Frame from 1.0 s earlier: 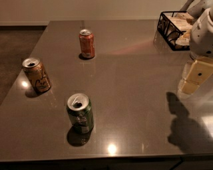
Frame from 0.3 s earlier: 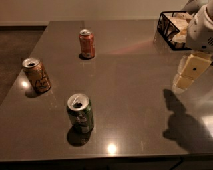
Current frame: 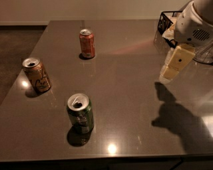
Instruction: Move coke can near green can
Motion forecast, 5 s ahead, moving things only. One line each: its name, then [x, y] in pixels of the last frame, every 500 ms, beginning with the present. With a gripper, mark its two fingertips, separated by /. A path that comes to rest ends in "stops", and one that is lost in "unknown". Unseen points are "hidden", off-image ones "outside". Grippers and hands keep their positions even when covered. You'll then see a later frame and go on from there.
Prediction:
robot gripper: [162, 81]/[163, 36] [138, 67]/[146, 31] [113, 56]/[128, 27] [96, 47]/[116, 25] [90, 44]/[111, 24] [85, 44]/[106, 24] [80, 44]/[100, 25] [74, 45]/[94, 27] [71, 45]/[90, 28] [74, 43]/[87, 30] [78, 39]/[85, 31]

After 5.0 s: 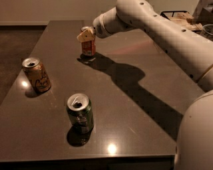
red coke can: [88, 41] [91, 42] [96, 47] [96, 47] [101, 51] [106, 58] [106, 66] [105, 78] [110, 87] [112, 94] [113, 100]
robot gripper: [78, 39]/[85, 31] [82, 39]/[87, 31] [87, 43]/[92, 35] [87, 43]/[92, 35] [92, 47]/[97, 38] [99, 55]/[102, 43] [99, 65]/[102, 49] [99, 79]/[98, 61] [106, 92]/[101, 71] [110, 100]/[102, 79] [111, 106]/[102, 86]

